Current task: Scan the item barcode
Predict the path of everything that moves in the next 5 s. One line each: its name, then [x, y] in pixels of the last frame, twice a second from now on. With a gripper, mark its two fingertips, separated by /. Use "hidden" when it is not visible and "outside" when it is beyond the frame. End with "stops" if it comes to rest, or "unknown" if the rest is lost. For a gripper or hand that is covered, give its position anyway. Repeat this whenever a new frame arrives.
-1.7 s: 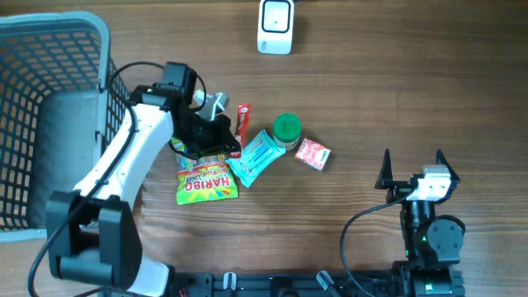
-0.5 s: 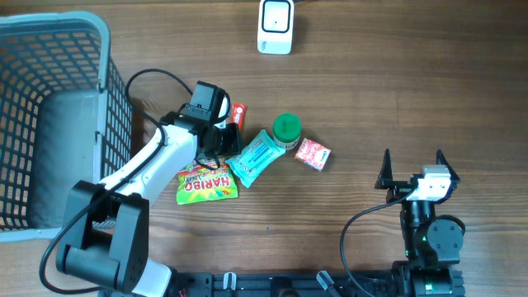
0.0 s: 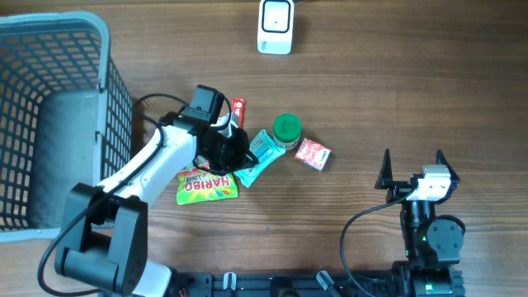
robot's left gripper: [257, 162]/[257, 162] [256, 168]/[256, 168] [257, 166]/[257, 166] [224, 156]/[258, 154] [190, 30]/[248, 46] outside outside outside/[95, 164] outside/[102, 241] [31, 222]/[130, 232] [32, 226]/[131, 236]
robot's right gripper: [388, 150]/[436, 151] [388, 150]/[436, 151] [388, 150]/[436, 151] [388, 150]/[436, 151] [388, 150]/[436, 151] [388, 150]/[436, 151] [374, 156]/[412, 153] [375, 109]/[417, 120] [307, 102]/[344, 119] [276, 110]/[314, 123] [263, 127]/[300, 133]

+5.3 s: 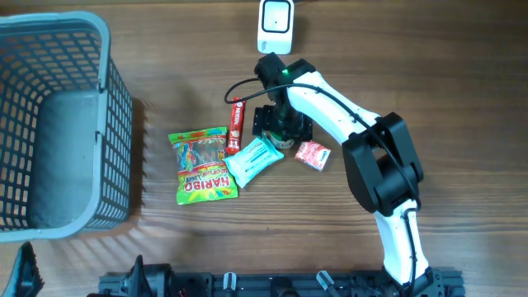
green-lidded jar: [282, 134] [282, 131] [290, 131] [301, 134] [296, 131] [295, 132] [310, 133] [319, 110] hidden hidden hidden
small pink packet: [313, 154] [314, 154] [319, 157] [325, 160] stops
robot's left gripper: [28, 244]/[129, 252] [37, 231]/[134, 240] [37, 231]/[133, 240] [37, 231]/[133, 240] [34, 235]/[132, 244] [40, 230]/[135, 240] [111, 178]/[171, 190] [140, 166]/[186, 172] [154, 199]/[196, 203] stops
robot's right gripper: [261, 137]/[296, 141] [270, 126]/[302, 138] [287, 144]/[313, 143] [280, 131]/[315, 142] [283, 126]/[307, 139] [284, 128]/[307, 139] [296, 137]/[320, 145] [305, 115]/[334, 125] [277, 5]/[305, 9] [259, 5]/[284, 5] [422, 32]/[446, 49]

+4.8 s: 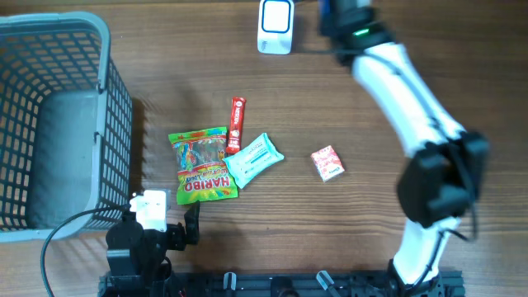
green-lidded jar: hidden hidden [473, 108] [525, 134] hidden [526, 136] stops
small pink packet: [328, 163] [328, 163] [328, 163] [328, 163] [328, 163] [328, 163] [328, 166] [328, 167] [325, 164] [295, 109] [266, 54]
robot's right gripper: [337, 10]/[364, 15] [463, 74]/[466, 99] [461, 90]/[458, 112] outside [411, 58]/[438, 95] [314, 130]/[336, 152] [310, 138]/[329, 158] [315, 141]/[338, 164] [327, 158]/[328, 159] [288, 125]/[289, 127] [277, 74]/[277, 74]

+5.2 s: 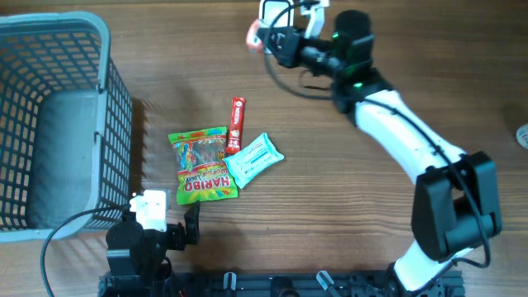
small pink packet: [256, 35] hidden hidden hidden [332, 149] [359, 132] [388, 108] [411, 104] [442, 108] [493, 120] [503, 125]
robot's right gripper: [261, 29]/[262, 29] outside [287, 10]/[288, 9] [273, 81]/[275, 80] [320, 137]/[322, 137] [355, 116]/[356, 117] [394, 88]/[395, 89] [421, 97]/[422, 98] [441, 83]/[442, 85] [512, 109]/[513, 114] [357, 63]/[390, 87]

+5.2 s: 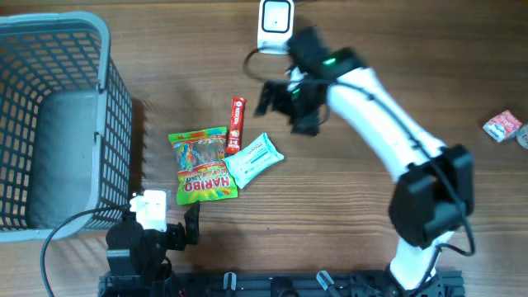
teal wipes pack: [253, 160] [254, 161] [251, 150] [249, 135] [261, 163] [276, 162] [314, 160] [318, 92] [286, 38] [276, 19] hidden
red Nescafe stick sachet: [236, 125] [236, 126] [236, 119] [235, 105] stops
robot's right gripper: [259, 112]/[294, 128] [238, 144]/[257, 162] [246, 149]/[247, 149] [254, 148]/[254, 148] [262, 158]/[292, 161] [258, 169]/[261, 170] [308, 153]/[311, 156] [311, 130]/[315, 131] [286, 27]/[290, 25] [278, 16]/[280, 13] [281, 14]/[283, 11]

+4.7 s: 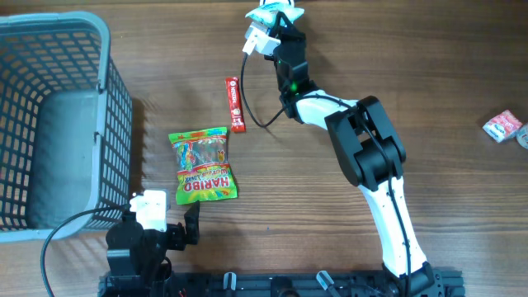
teal wipes pack: [275, 14] hidden hidden [504, 87] stops
red Nescafe stick sachet: [235, 105] [235, 105] [235, 105] [235, 105] [235, 105] hidden [273, 138] [300, 136] [302, 142] [277, 154] [262, 149]
robot's right gripper: [279, 17]/[280, 14] outside [500, 83]/[508, 83] [307, 89]/[339, 89] [219, 106]/[252, 95] [222, 113]/[241, 107] [278, 133]/[278, 133] [309, 128]/[310, 128] [303, 132]/[330, 134] [281, 175]/[282, 175] [252, 140]/[252, 140]

